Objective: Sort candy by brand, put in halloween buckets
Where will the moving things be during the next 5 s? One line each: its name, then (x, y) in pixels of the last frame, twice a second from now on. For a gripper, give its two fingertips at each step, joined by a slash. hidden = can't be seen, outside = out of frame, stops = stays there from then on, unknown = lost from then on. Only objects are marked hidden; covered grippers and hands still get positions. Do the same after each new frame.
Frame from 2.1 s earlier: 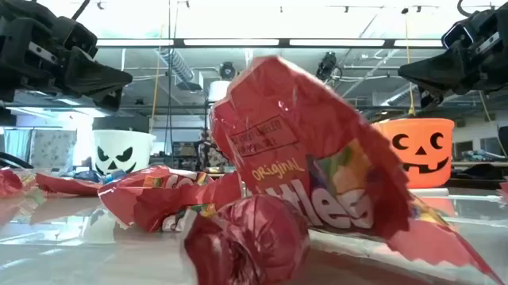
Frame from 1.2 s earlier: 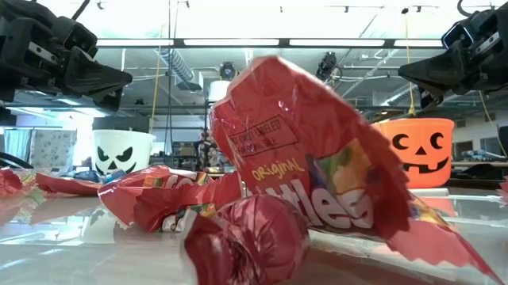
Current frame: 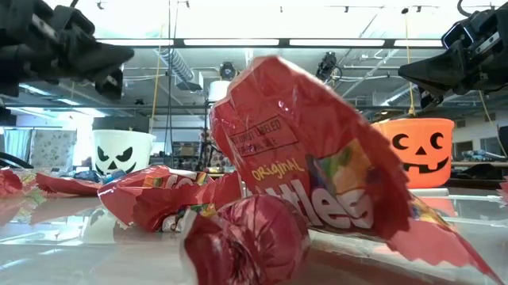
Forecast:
robot's left gripper: (133, 51)/(132, 49) (141, 62)/(141, 60) (149, 61)/(148, 59) (164, 29)/(164, 27) (164, 63)/(165, 57) (163, 98)/(166, 89) (178, 116)/(183, 108) (217, 84)/(220, 74) (217, 88)/(221, 78) (215, 91)/(220, 80) (213, 96)/(217, 84)
robot's right gripper: (400, 73)/(398, 75) (392, 55)/(391, 58) (384, 59)/(384, 63) outside (293, 130)/(297, 132) (286, 163)/(295, 167) (297, 176)/(299, 177) (295, 99)/(295, 99) (381, 96)/(381, 96) (406, 144)/(409, 144) (373, 109)/(381, 111)

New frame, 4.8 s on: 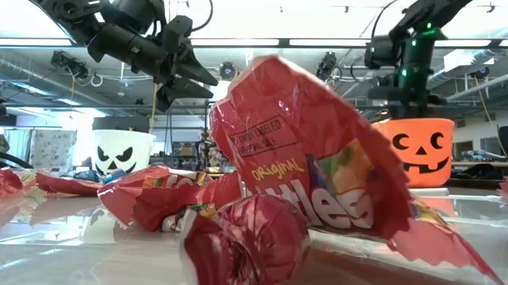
robot's left gripper: (214, 95)/(218, 83) (210, 101)/(215, 89) (202, 112)/(207, 100) (201, 111)/(206, 99) (203, 108)/(206, 96) (208, 101)/(209, 92) (207, 103)/(208, 93) (205, 106)/(205, 97) (204, 109)/(205, 100) stops
robot's right gripper: (395, 135)/(404, 135) (327, 86)/(333, 92) (300, 132)/(306, 137) (300, 178)/(309, 181) (306, 183)/(307, 183) (304, 146)/(306, 147) (297, 172)/(294, 170) (304, 190)/(304, 190) (316, 121)/(317, 121) (391, 115)/(392, 115) (408, 145)/(413, 144)

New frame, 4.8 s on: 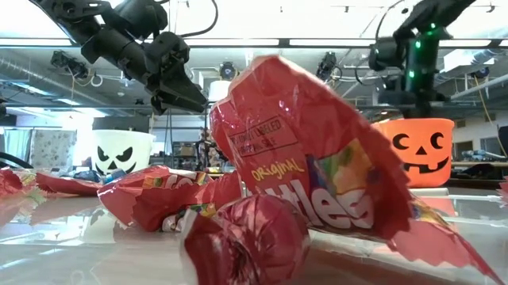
red Skittles packet: hidden hidden hidden hidden hidden hidden hidden (345, 86) (343, 85) (364, 96) (381, 108)
robot's right gripper: (412, 139)/(412, 139) (386, 127)/(396, 128) (309, 115)/(314, 121) (272, 159)/(279, 163) (278, 184)/(284, 186) (291, 151)/(292, 151) (342, 105)/(342, 105) (358, 87)/(358, 87) (351, 87)/(351, 87) (360, 93)/(360, 93) (403, 118)/(403, 118)

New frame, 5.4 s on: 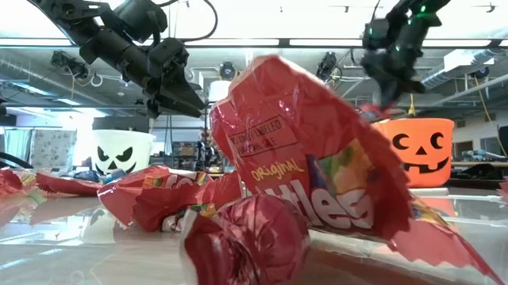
robot's left gripper: (201, 115)/(204, 108) (201, 115)/(205, 108) (200, 116)/(204, 109) (200, 116)/(204, 108) (200, 116)/(204, 108) (200, 116)/(204, 108) (200, 115)/(204, 108) (201, 114)/(205, 107) (209, 85)/(213, 75) (202, 71)/(204, 60) (177, 74)/(178, 63)
robot's right gripper: (378, 110)/(378, 110) (307, 141)/(308, 142) (303, 162)/(308, 168) (302, 163)/(308, 170) (311, 169)/(315, 173) (315, 178)/(315, 178) (320, 132)/(320, 132) (389, 106)/(389, 106) (401, 160)/(401, 160) (394, 160)/(402, 160) (368, 106)/(376, 110)

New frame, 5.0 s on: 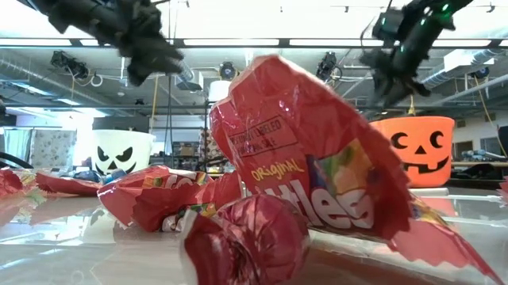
red Skittles packet: (5, 183) (5, 183) (5, 183) (2, 189) (27, 131) (179, 81) (214, 78) hidden hidden (351, 94) (377, 117)
robot's left gripper: (177, 74)/(178, 63) (88, 123)/(77, 111) (50, 129)/(29, 120) outside (59, 127)/(57, 126) (198, 78)/(198, 78) (228, 69)/(228, 69) (238, 66)/(240, 63) (203, 77)/(208, 66) (185, 87)/(188, 78) (170, 109)/(171, 102)
robot's right gripper: (368, 106)/(376, 110) (319, 65)/(325, 74) (290, 83)/(295, 94) (289, 75)/(293, 87) (283, 76)/(287, 88) (232, 54)/(236, 78) (229, 65)/(235, 86) (236, 84)/(238, 87) (290, 104)/(291, 106) (346, 95)/(347, 96) (389, 123)/(390, 124)

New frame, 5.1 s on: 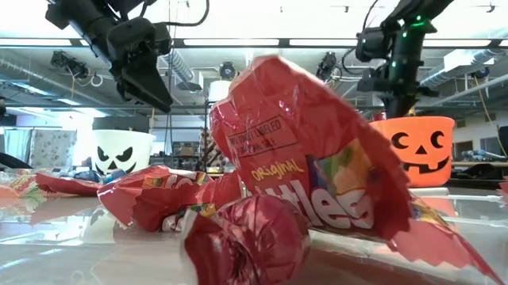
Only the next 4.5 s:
red Skittles packet: (69, 185) (69, 185) (69, 185) (72, 186) (76, 186) (80, 187) (139, 135) (206, 76) (244, 51) (259, 53)
robot's left gripper: (170, 110)/(173, 102) (172, 109)/(174, 101) (166, 112)/(166, 103) (123, 135)/(111, 125) (93, 171)/(68, 171) (92, 206)/(81, 209) (127, 149)/(126, 149) (217, 74)/(217, 74) (252, 46)/(252, 46) (264, 46)/(264, 45)
robot's right gripper: (391, 129)/(393, 129) (394, 160)/(396, 160) (386, 139)/(398, 141) (366, 85)/(377, 93) (349, 75)/(356, 85) (339, 75)/(345, 86) (319, 60)/(322, 76) (280, 47)/(284, 70) (267, 39)/(271, 61) (268, 49)/(268, 51)

